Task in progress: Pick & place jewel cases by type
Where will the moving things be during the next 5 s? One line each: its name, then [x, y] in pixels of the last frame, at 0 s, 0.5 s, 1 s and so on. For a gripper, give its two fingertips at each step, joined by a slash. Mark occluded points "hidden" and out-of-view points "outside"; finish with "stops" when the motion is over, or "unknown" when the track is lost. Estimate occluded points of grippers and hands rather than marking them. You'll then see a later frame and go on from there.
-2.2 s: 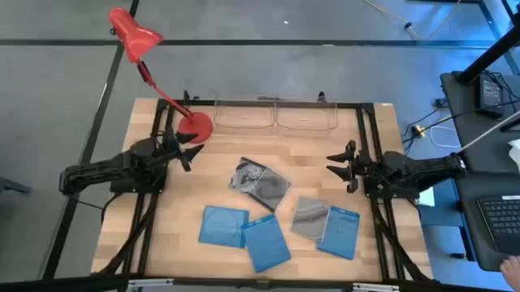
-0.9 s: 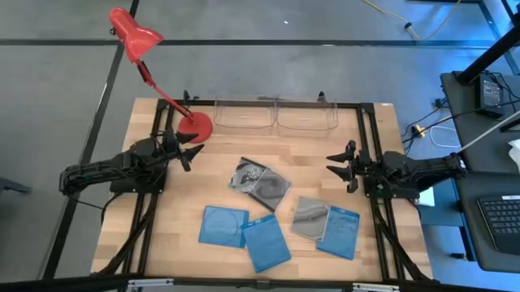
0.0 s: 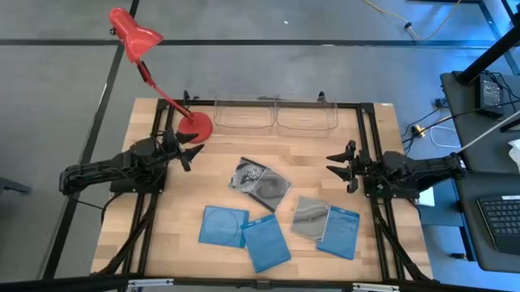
robot's left gripper: [200, 136]/[205, 145] [200, 136]/[205, 145] [200, 136]/[205, 145] [199, 133]/[202, 138] [205, 133]/[206, 137] [229, 143]/[230, 150] [268, 158]/[266, 169] [287, 189]/[284, 198] [288, 202]/[285, 212] [289, 212]/[286, 222] [291, 213]/[288, 223]
robot's right gripper: [326, 167]/[326, 158] [326, 167]/[326, 158] [326, 166]/[327, 157] [327, 163]/[327, 156] [330, 150]/[330, 145] [331, 146]/[331, 143] [334, 142]/[334, 140] [330, 141]/[333, 137] [314, 180]/[319, 176] [321, 218]/[328, 217] [322, 227]/[330, 226]

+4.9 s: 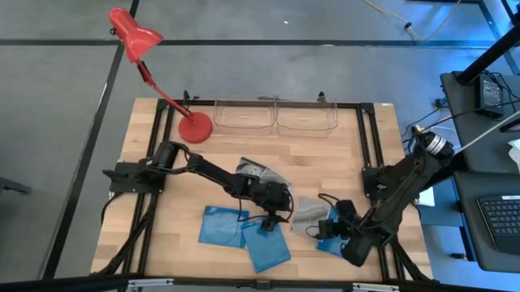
black CD jewel case: [310, 218] [310, 218] [311, 218] [312, 218] [311, 218] [311, 217] [310, 216] [310, 216] [310, 215] [309, 209] [308, 187]
robot's left gripper: [291, 213]/[288, 223] [293, 213]/[290, 223] [296, 215]/[293, 224] [295, 216]/[292, 225] [294, 214]/[292, 223] [295, 214]/[292, 223] [295, 214]/[292, 223] [295, 214]/[292, 223] [295, 213]/[292, 222] [296, 183]/[293, 194] [291, 153]/[290, 165]
robot's right gripper: [322, 227]/[330, 227] [327, 229]/[335, 228] [320, 227]/[328, 227] [321, 227]/[329, 227] [317, 225]/[324, 225] [310, 222]/[316, 223] [308, 220]/[314, 220] [312, 224]/[317, 224] [313, 223]/[314, 223] [312, 219]/[313, 219] [310, 198]/[310, 198]

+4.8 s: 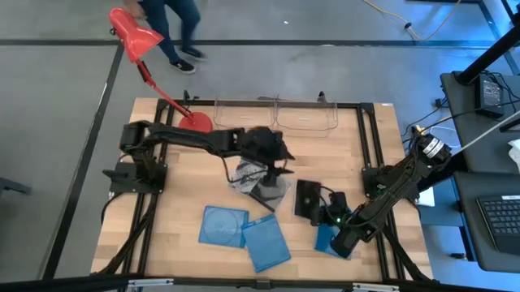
black CD jewel case: [308, 200] [308, 169] [327, 128] [323, 113] [315, 105] [305, 104] [302, 109] [301, 112] stops
robot's left gripper: [295, 161]/[293, 172] [278, 156]/[277, 167] [257, 157]/[259, 168] [236, 149]/[235, 161] [233, 150]/[232, 161] stops
robot's right gripper: [311, 208]/[312, 208] [312, 178]/[313, 177] [329, 139]/[330, 139] [326, 124]/[327, 124] [316, 112]/[317, 112] [306, 110]/[307, 110] [304, 117]/[305, 117] stops

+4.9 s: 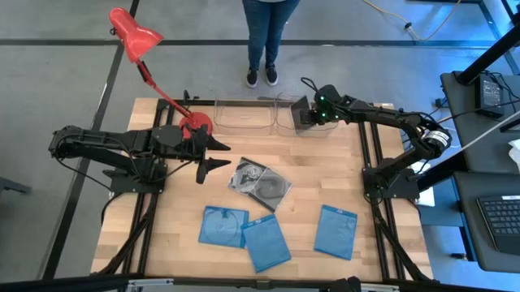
black CD jewel case: [301, 114] [305, 118] [305, 118] [304, 118] [305, 118] [309, 122] stops
robot's left gripper: [231, 150]/[231, 161] [231, 150]/[231, 161] [231, 150]/[231, 161] [231, 150]/[231, 162] [230, 151]/[230, 163] [230, 152]/[230, 163] [230, 151]/[230, 162] [230, 148]/[231, 159] [241, 191]/[240, 201] [234, 215]/[238, 222] [243, 237]/[247, 238]
robot's right gripper: [305, 120]/[307, 120] [304, 121]/[309, 120] [306, 122]/[311, 122] [306, 116]/[310, 115] [310, 116]/[315, 115] [315, 114]/[320, 113] [308, 115]/[313, 113] [287, 144]/[289, 140] [282, 170]/[284, 165] [284, 186]/[286, 181] [287, 205]/[289, 201]

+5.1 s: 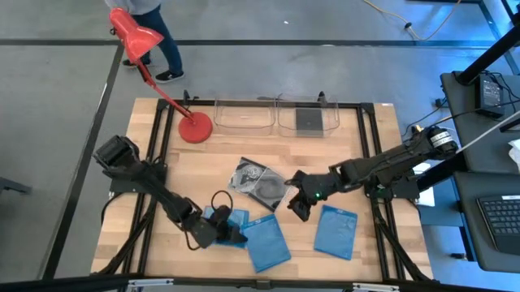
blue Blu-ray case: [266, 243] [266, 243] [266, 243] [266, 243] [267, 243] [269, 241] [267, 242] [267, 241] [271, 234] [261, 184] [241, 129]
robot's left gripper: [242, 240]/[247, 241] [239, 246]/[246, 249] [241, 251]/[249, 252] [247, 253]/[254, 253] [253, 256]/[260, 256] [257, 250]/[263, 250] [261, 248]/[266, 248] [265, 246]/[266, 246] [268, 240]/[268, 240] [258, 188]/[258, 188] [243, 130]/[244, 129]
robot's right gripper: [288, 209]/[291, 205] [291, 220]/[294, 216] [289, 231]/[291, 226] [289, 233]/[291, 228] [287, 233]/[290, 229] [285, 235]/[288, 230] [284, 240]/[286, 236] [285, 240]/[287, 235] [294, 218]/[296, 214] [297, 194]/[299, 189] [290, 180]/[293, 176]

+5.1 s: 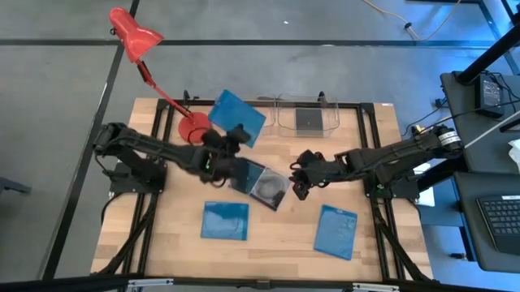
blue Blu-ray case: [236, 118] [235, 110] [241, 116] [241, 116] [241, 116] [241, 116] [242, 116] [243, 117] [243, 117] [244, 118] [249, 122]
robot's left gripper: [241, 124]/[241, 124] [243, 111]/[243, 110] [247, 115]/[248, 115] [247, 114]/[247, 114] [247, 113]/[247, 113] [247, 114]/[247, 113] [246, 114]/[247, 111] [246, 115]/[247, 111] [245, 114]/[246, 109] [246, 117]/[249, 111] [251, 124]/[253, 118]
robot's right gripper: [289, 179]/[293, 175] [289, 165]/[292, 162] [290, 168]/[293, 163] stops

